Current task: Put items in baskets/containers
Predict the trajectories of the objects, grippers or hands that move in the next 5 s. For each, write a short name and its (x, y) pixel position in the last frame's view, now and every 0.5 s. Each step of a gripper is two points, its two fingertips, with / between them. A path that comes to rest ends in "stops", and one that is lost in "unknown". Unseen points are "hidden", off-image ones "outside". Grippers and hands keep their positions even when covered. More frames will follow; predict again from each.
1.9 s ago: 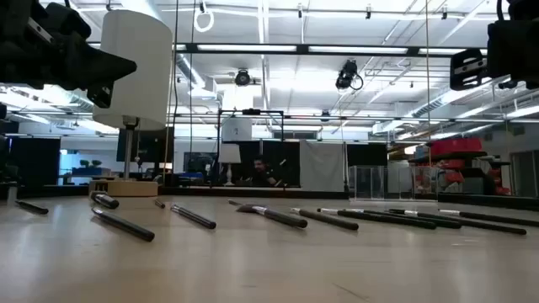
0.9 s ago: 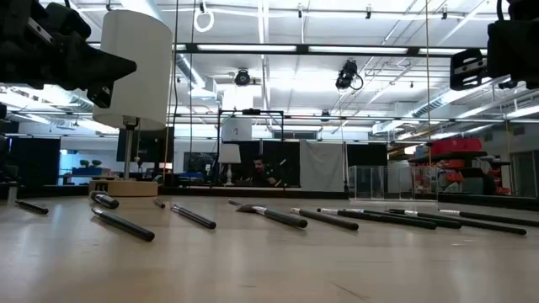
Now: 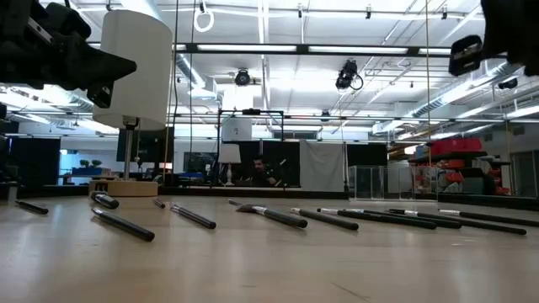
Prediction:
black makeup brush with wide dark bristles: (457, 221) (457, 221) (457, 221) (457, 221) (457, 221) (457, 221) (457, 221) (457, 221) (455, 221) (453, 220) (443, 214)
robot's right gripper: outside (416, 43)/(414, 46) (391, 61)/(390, 63) (371, 111)/(372, 114) (415, 163)/(418, 176) (410, 187)/(418, 195) (404, 196)/(412, 200) (406, 203)/(413, 204) (412, 221)/(421, 222) (409, 230)/(414, 230) (419, 231)/(419, 231)

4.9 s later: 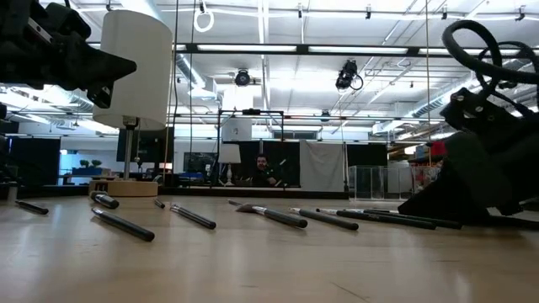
black makeup brush with wide dark bristles: (440, 217) (456, 204) (443, 184) (376, 130) (350, 84) (336, 48) (346, 29) (356, 20) (352, 23) (349, 26) (337, 50)
robot's left gripper: (134, 69)/(134, 68) (134, 69)/(134, 68) (134, 69)/(134, 68) (134, 64)/(134, 64) (150, 63)/(150, 63) (216, 92)/(216, 91) (299, 28)/(291, 2) outside outside outside outside
robot's right gripper: (414, 231)/(414, 231) (415, 204)/(415, 204) (397, 183)/(397, 184) (333, 116)/(333, 116) (317, 45)/(317, 46) (314, 30)/(314, 31) (325, 7)/(325, 7) outside outside outside (344, 57)/(337, 79)

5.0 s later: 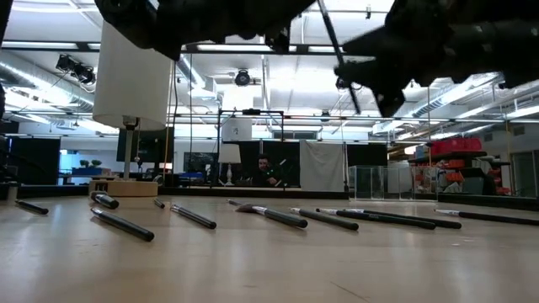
black makeup brush with wide dark bristles: (337, 50) (325, 90) (323, 93) (331, 88) (339, 83) (344, 91) (346, 118) (347, 146) (349, 155) (355, 171) (356, 174)
robot's left gripper: outside (324, 42)/(323, 41) (322, 46)/(322, 45) (323, 45)/(322, 42) (288, 93)/(284, 83) (283, 59)/(278, 46) stops
robot's right gripper: (344, 57)/(337, 79) (332, 75)/(331, 89) (308, 72)/(310, 80) (310, 75)/(310, 76) (330, 79)/(330, 80) (348, 84)/(348, 84) (351, 134)/(352, 134) (350, 151)/(350, 151) (346, 155)/(351, 157) (346, 157)/(354, 158) (347, 128)/(355, 130)

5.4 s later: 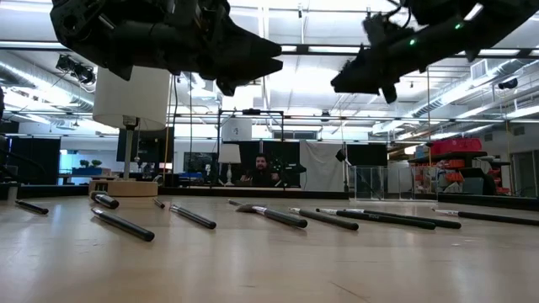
black makeup brush with small pale tip: (490, 218) (490, 218) (490, 218) (490, 218) (492, 218) (501, 218) (509, 219) (523, 219) (530, 219) (528, 218) (525, 217)
robot's left gripper: (282, 64)/(280, 50) (282, 70)/(280, 58) (279, 82)/(278, 70) (278, 87)/(280, 78) stops
robot's right gripper: (331, 84)/(334, 89) (338, 78)/(338, 82) (401, 136)/(403, 143) (447, 165)/(450, 170) (453, 226)/(460, 223) (455, 223)/(458, 223) (454, 216)/(454, 216) (487, 212)/(487, 212) (499, 198)/(503, 199) (521, 229)/(527, 225) (511, 230)/(513, 229)

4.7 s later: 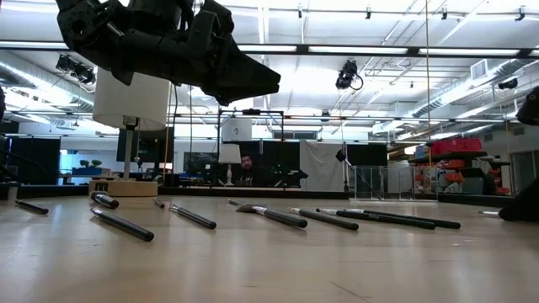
black makeup brush with small pale tip: (527, 217) (523, 217) (511, 201) (482, 161) (445, 120) (407, 79) (401, 65) (403, 63) (397, 58) (386, 85) (373, 120)
robot's left gripper: (279, 87)/(279, 78) (279, 87)/(279, 78) (279, 86)/(279, 77) (282, 82)/(277, 71) (344, 96)/(340, 80) (356, 81)/(350, 62) (360, 52)/(354, 33) (358, 43)/(357, 38) (355, 32)/(355, 31) (346, 108)/(346, 108) (343, 104)/(343, 103)
robot's right gripper: (503, 231)/(509, 228) (511, 230)/(512, 230) (521, 222)/(521, 222) (436, 143)/(436, 143) (379, 84)/(379, 84) (362, 58)/(362, 59) (356, 51)/(356, 51) (356, 50)/(356, 51) (363, 41)/(364, 51) (399, 105)/(397, 124) (349, 135)/(350, 143)

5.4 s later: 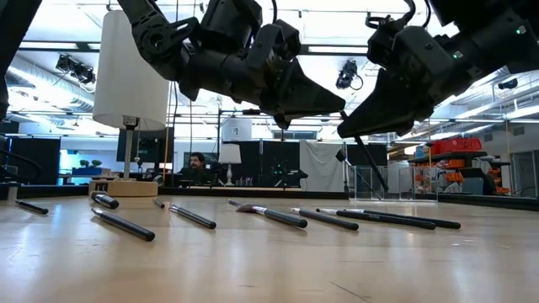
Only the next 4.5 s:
black makeup brush with small pale tip: (363, 147) (384, 128) (396, 108) (376, 103) (389, 152) (391, 166) (390, 176) stops
robot's left gripper: (343, 105)/(343, 103) (321, 110)/(320, 102) (293, 134)/(294, 128) (296, 102)/(296, 94) (297, 99)/(296, 90) (297, 100)/(297, 91) (297, 99)/(297, 91) (297, 100)/(297, 91) (297, 101)/(297, 93) (286, 129)/(286, 125)
robot's right gripper: (339, 132)/(339, 134) (362, 148)/(363, 148) (390, 98)/(391, 98) (368, 101)/(369, 101) (380, 152)/(380, 152) (386, 171)/(387, 171) (384, 172)/(387, 172) (375, 146)/(380, 148) (343, 99)/(346, 103) (357, 133)/(358, 139)

